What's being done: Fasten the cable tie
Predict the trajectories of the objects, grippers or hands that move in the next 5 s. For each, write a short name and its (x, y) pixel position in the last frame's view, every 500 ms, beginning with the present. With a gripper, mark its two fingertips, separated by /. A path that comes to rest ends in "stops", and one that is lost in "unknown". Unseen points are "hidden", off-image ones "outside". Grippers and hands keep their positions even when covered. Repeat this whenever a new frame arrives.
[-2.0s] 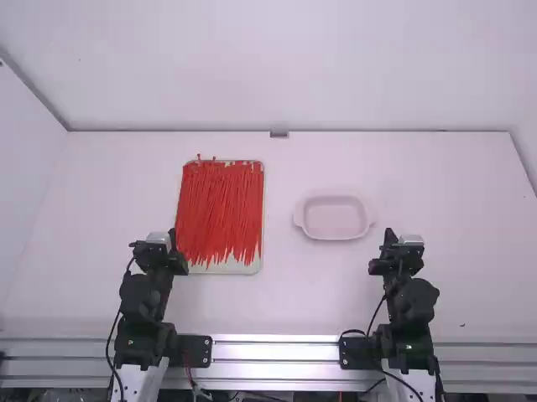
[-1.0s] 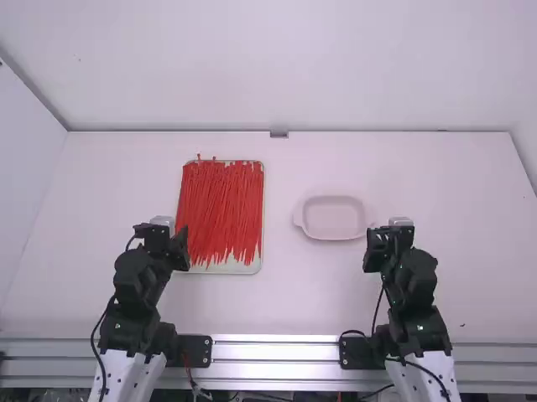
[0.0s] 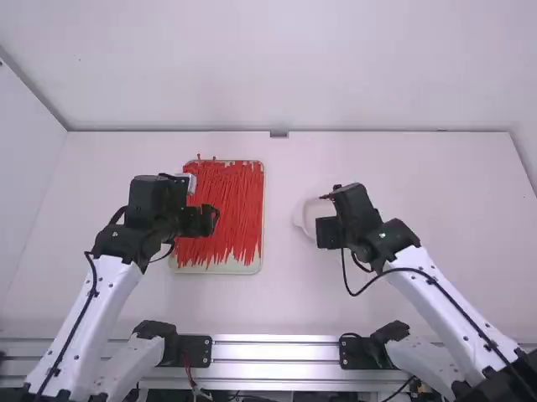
robot's left gripper: (190, 212)/(219, 213) (193, 207)/(226, 206) (194, 208)/(227, 207) (197, 173)/(231, 173) (205, 152)/(237, 151) (218, 155)/(237, 154) (227, 161)/(240, 160) (233, 165)/(240, 164) (233, 165)/(240, 164) (233, 165)/(239, 164) (233, 170)/(239, 170)
robot's right gripper: (320, 228)/(352, 224) (302, 231)/(339, 225) (300, 231)/(338, 226) (314, 220)/(351, 216) (314, 217)/(349, 215) (303, 228)/(338, 222) (308, 226)/(343, 221) (308, 225)/(343, 220) (308, 224)/(343, 219) (307, 222)/(342, 217) (310, 219)/(345, 216)

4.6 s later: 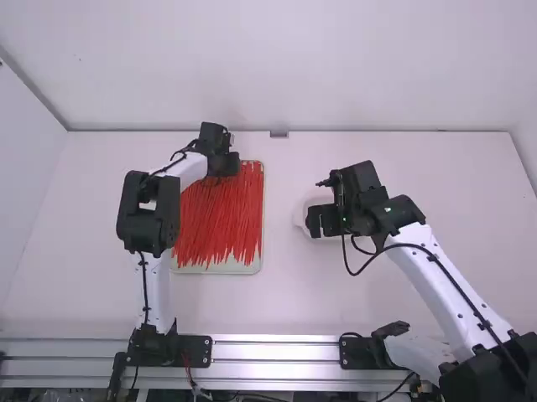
red cable tie: (222, 210) (222, 210) (222, 210) (222, 210) (222, 210) (223, 200) (219, 175) (197, 158) (186, 188) (193, 225) (218, 215)
robot's left gripper: (233, 167)/(239, 166) (233, 171)/(239, 170) (234, 169)/(239, 168) (234, 171)/(238, 170) (236, 170)/(237, 170) (235, 166)/(236, 166) (223, 128)/(223, 128) (197, 99)/(198, 98) (181, 121)/(183, 121) (179, 167)/(180, 167) (209, 165)/(209, 165)
robot's right gripper: (307, 222)/(342, 217) (311, 219)/(345, 216) (309, 220)/(344, 216) (309, 220)/(344, 216) (309, 220)/(344, 217) (308, 221)/(342, 217) (309, 221)/(343, 217) (309, 219)/(343, 213) (308, 220)/(341, 213) (300, 221)/(331, 212) (285, 210)/(312, 196)

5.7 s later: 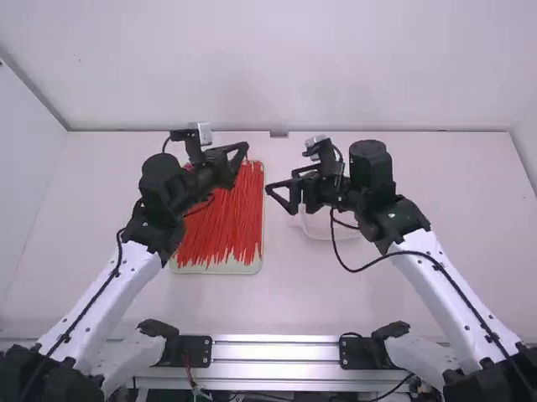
red cable tie: (253, 200) (262, 196) (271, 198) (275, 199) (280, 197) (298, 178) (314, 154) (311, 148) (299, 154) (299, 151) (303, 151)
robot's left gripper: (245, 145)/(246, 145) (255, 139)/(256, 139) (262, 138)/(263, 138) (265, 139)/(266, 139) (261, 138)/(269, 139) (243, 122)/(265, 132) (267, 94)/(271, 131) (306, 96)/(300, 136) (307, 104)/(302, 128) (310, 117)/(309, 121) (309, 116)/(308, 120)
robot's right gripper: (268, 188)/(293, 174) (259, 183)/(283, 170) (255, 189)/(273, 179) (265, 185)/(269, 183) (271, 184)/(271, 184) (291, 170)/(291, 170) (306, 145)/(306, 145) (303, 142)/(303, 142) (290, 151)/(290, 151) (290, 150)/(290, 150) (296, 146)/(296, 146)

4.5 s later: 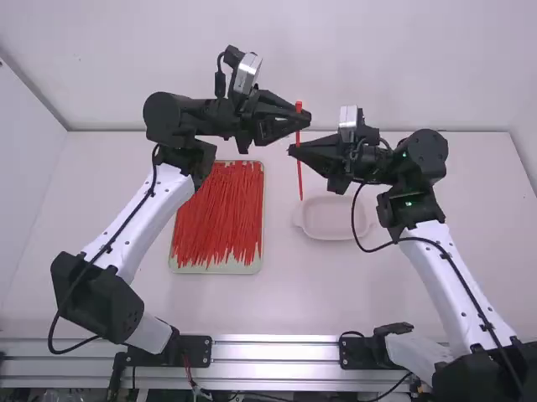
red cable tie: (299, 151) (303, 151) (297, 152) (287, 151) (269, 150) (272, 168) (278, 164) (289, 167) (292, 172) (287, 168) (287, 171)
robot's left gripper: (310, 117)/(309, 121) (309, 116)/(308, 120) (309, 112)/(309, 112) (284, 94)/(284, 94) (268, 98)/(268, 98) (272, 120)/(272, 120) (277, 111)/(277, 111) (293, 117)/(293, 117) (293, 117)/(293, 117) (286, 114)/(286, 114) (289, 117)/(289, 117)
robot's right gripper: (290, 150)/(290, 150) (296, 146)/(296, 146) (296, 146)/(296, 146) (302, 174)/(306, 133) (304, 201)/(297, 154) (309, 209)/(308, 160) (295, 210)/(293, 166) (288, 202)/(287, 181) (288, 193)/(288, 191) stops

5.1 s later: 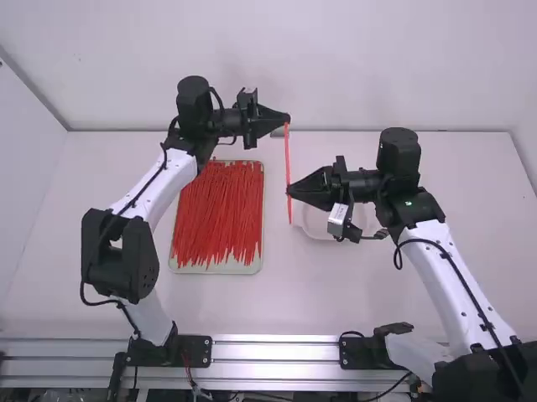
red cable tie: (288, 172) (288, 172) (289, 170) (288, 164) (288, 159) (289, 145) (292, 145) (281, 145) stops
robot's left gripper: (290, 118)/(290, 118) (290, 118)/(290, 118) (290, 118)/(290, 118) (290, 118)/(290, 118) (288, 128)/(288, 128) (291, 127)/(291, 127) (291, 121)/(291, 121) (278, 114)/(278, 114) (280, 117)/(280, 117) (281, 123)/(281, 123) (283, 124)/(283, 124)
robot's right gripper: (288, 193)/(288, 191) (288, 193)/(288, 191) (288, 190)/(288, 190) (288, 189)/(288, 189) (289, 183)/(289, 183) (287, 157)/(287, 157) (294, 144)/(294, 144) (284, 161)/(284, 161) (276, 162)/(276, 162) (276, 158)/(276, 158) (277, 155)/(277, 155)

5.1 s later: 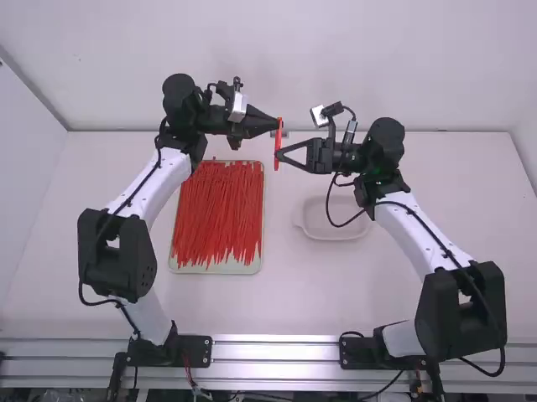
red cable tie: (278, 145) (278, 144) (277, 143) (277, 143) (277, 143) (279, 143) (282, 143) (286, 143) (289, 143) (292, 142) (295, 148)
robot's left gripper: (283, 124)/(283, 124) (283, 122)/(283, 122) (283, 121)/(283, 121) (284, 121)/(284, 121) (284, 122)/(284, 122) (284, 125)/(284, 125) (292, 130)/(292, 130) (293, 135)/(293, 135) (296, 134)/(296, 134) (299, 134)/(299, 134) (304, 143)/(304, 143)
robot's right gripper: (278, 153)/(278, 153) (276, 153)/(276, 153) (275, 154)/(275, 154) (275, 154)/(275, 154) (275, 152)/(275, 152) (278, 150)/(278, 150) (280, 149)/(280, 149) (285, 144)/(285, 144) (290, 142)/(290, 142) (295, 140)/(295, 140) (308, 133)/(307, 134)

